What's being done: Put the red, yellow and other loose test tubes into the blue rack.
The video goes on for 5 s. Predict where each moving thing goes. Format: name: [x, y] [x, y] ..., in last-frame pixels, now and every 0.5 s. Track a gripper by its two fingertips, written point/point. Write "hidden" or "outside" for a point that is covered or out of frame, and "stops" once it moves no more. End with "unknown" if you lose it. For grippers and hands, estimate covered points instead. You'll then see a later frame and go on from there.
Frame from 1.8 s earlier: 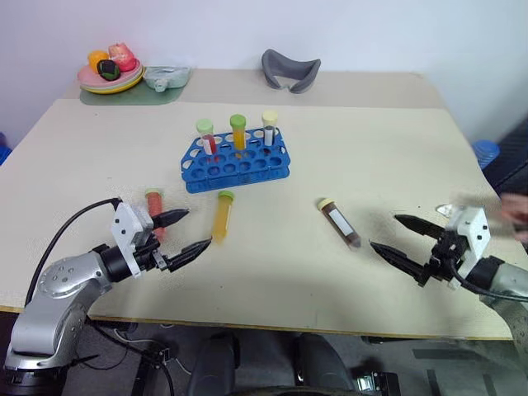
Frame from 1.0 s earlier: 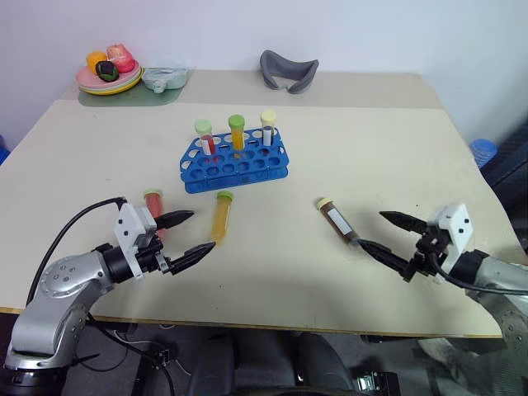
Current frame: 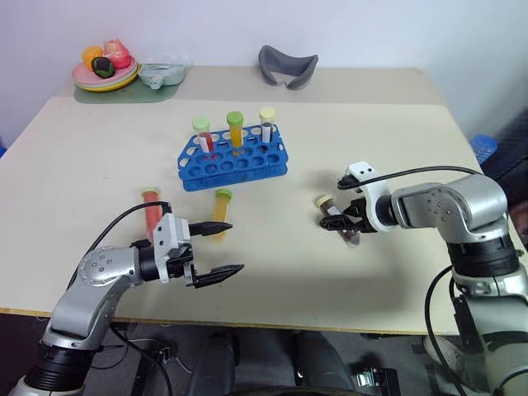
brown test tube with cream cap: [338, 220] [332, 219] [328, 217] [326, 217] [328, 218] [332, 220] [329, 219] [326, 218] [331, 218] stops
yellow test tube with green cap: [220, 215] [215, 216] [210, 217] [209, 218] [211, 217] [215, 217] [212, 218] [209, 219] [214, 217] stops
red test tube with green cap: [153, 213] [147, 215] [142, 217] [140, 218] [143, 217] [147, 215] [144, 217] [140, 218] [146, 216] stops
left gripper: [233, 225]/[244, 266] [234, 234]/[247, 273] [234, 238]/[248, 277] [233, 239]/[247, 279] [233, 241]/[247, 281] [234, 248]/[249, 288] [236, 252]/[251, 293] [238, 248]/[254, 289] [240, 247]/[255, 288] [246, 248]/[260, 290] [245, 258]/[262, 297]
right gripper: [342, 210]/[319, 223] [333, 203]/[312, 213] [327, 200]/[306, 209] [323, 201]/[301, 211] [325, 204]/[303, 217] [331, 207]/[310, 223] [329, 208]/[307, 224] [323, 207]/[299, 221] [340, 202]/[317, 216] [342, 211]/[321, 230] [347, 213]/[331, 231]

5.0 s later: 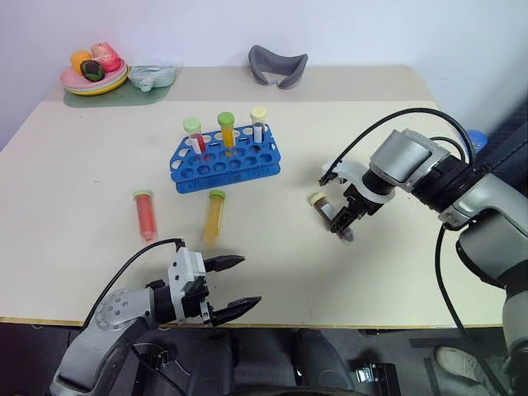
brown test tube with cream cap: [332, 217] [328, 216] [326, 215] [327, 216] [328, 216] [331, 216] [333, 215] [269, 162] [254, 131] [263, 131] [265, 139]
left gripper: [245, 258]/[262, 297] [246, 260]/[264, 299] [247, 260]/[265, 300] [247, 260]/[265, 300] [248, 260]/[265, 299] [248, 261]/[265, 301] [248, 262]/[265, 302] [242, 261]/[257, 301] [237, 261]/[254, 304] [231, 259]/[251, 301] [214, 244]/[239, 279]
right gripper: [347, 213]/[331, 231] [342, 209]/[326, 226] [337, 207]/[321, 224] [333, 206]/[315, 222] [329, 205]/[309, 221] [329, 205]/[314, 219] [329, 205]/[319, 216] [264, 149]/[258, 157] [259, 119]/[246, 124] [269, 121]/[255, 125] [270, 129]/[256, 133]

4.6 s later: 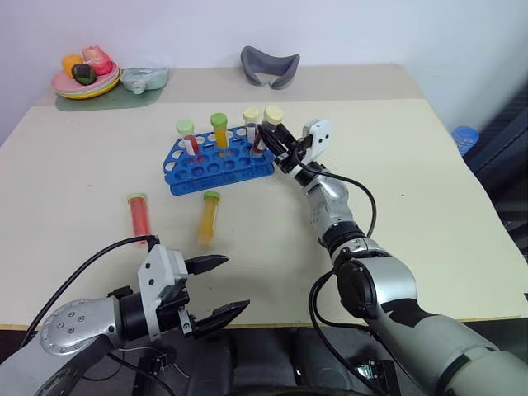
brown test tube with cream cap: [265, 133] [265, 140] [264, 147] [264, 152] [263, 153] [271, 153] [272, 153] [277, 153] stops
yellow test tube with green cap: [208, 219] [209, 218] [210, 218] [210, 218] [210, 218] [216, 215] [217, 215] [234, 215] [249, 218] stops
red test tube with green cap: [139, 218] [140, 217] [141, 217] [141, 217] [140, 218] [149, 215] [149, 214] [153, 212] stops
left gripper: [229, 258]/[250, 300] [210, 240]/[236, 274] [191, 222]/[221, 248] [181, 212]/[214, 233] [181, 205]/[214, 225] [164, 192]/[203, 199] [177, 197]/[212, 200] [193, 203]/[225, 205] [191, 195]/[223, 191] [214, 203]/[248, 202] [232, 200]/[266, 204]
right gripper: [271, 122]/[257, 126] [270, 130]/[256, 135] [269, 139]/[254, 144] [269, 143]/[252, 149] [269, 141]/[244, 163] [302, 179]/[284, 200] [330, 191]/[321, 218] [333, 193]/[325, 223] [329, 193]/[319, 222] [322, 192]/[310, 220] [320, 194]/[306, 221]

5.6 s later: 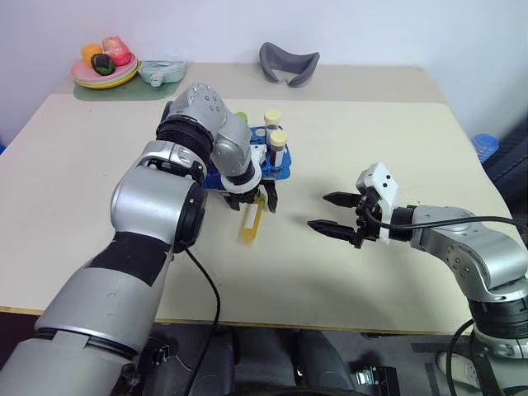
yellow test tube with green cap: [252, 219] [253, 218] [253, 217] [249, 216] [245, 214] [244, 195] [240, 149] [242, 130] [247, 133] [251, 135] [253, 138]
left gripper: [237, 210]/[274, 212] [236, 213]/[272, 216] [237, 214]/[268, 217] [238, 212]/[259, 214] [239, 209]/[254, 211] [237, 189]/[252, 190] [232, 139]/[250, 141] [235, 120]/[254, 123] [240, 123]/[259, 126] [245, 127]/[263, 130] [246, 130]/[265, 133]
right gripper: [323, 196]/[307, 223] [326, 199]/[309, 224] [334, 204]/[317, 231] [340, 204]/[323, 234] [338, 200]/[321, 229] [337, 194]/[319, 223] [335, 185]/[315, 212] [335, 176]/[313, 202] [338, 170]/[316, 196] [341, 164]/[318, 190] [344, 159]/[321, 185]

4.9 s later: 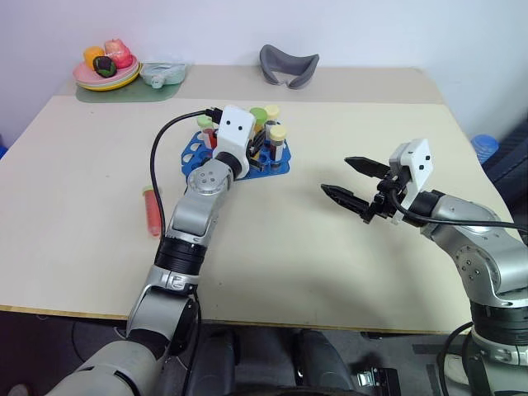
yellow test tube with green cap: [253, 137] [251, 142] [248, 148] [246, 153] stops
red test tube with green cap: [153, 211] [154, 211] [154, 211] [154, 211] [155, 211] [156, 211] [156, 210] hidden hidden hidden [167, 152]
left gripper: [248, 129]/[265, 132] [242, 135]/[263, 139] [237, 142]/[262, 146] [229, 148]/[262, 154] [196, 165]/[229, 169] [163, 182]/[196, 183] [143, 194]/[176, 194] [142, 201]/[172, 200] [144, 206]/[167, 205] [144, 188]/[163, 185] [156, 148]/[174, 146]
right gripper: [344, 159]/[321, 185] [344, 158]/[321, 184] [344, 157]/[321, 184] [343, 157]/[320, 183] [339, 160]/[318, 187] [334, 163]/[315, 191] [335, 175]/[320, 206] [329, 172]/[321, 210] [322, 171]/[318, 213] [322, 172]/[317, 213] [324, 169]/[316, 208]

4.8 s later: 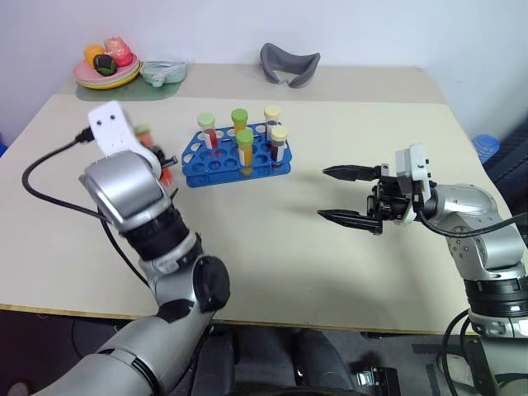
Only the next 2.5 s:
red test tube with green cap: [154, 154] [187, 148] [215, 144] [210, 146] [209, 148] [214, 153]
left gripper: [142, 151]/[159, 147] [177, 145]/[195, 144] [206, 140]/[225, 141] [201, 141]/[220, 143] [200, 142]/[219, 144] [205, 149]/[224, 152]
right gripper: [323, 171]/[317, 211] [326, 166]/[316, 204] [330, 162]/[316, 197] [333, 158]/[318, 193] stops

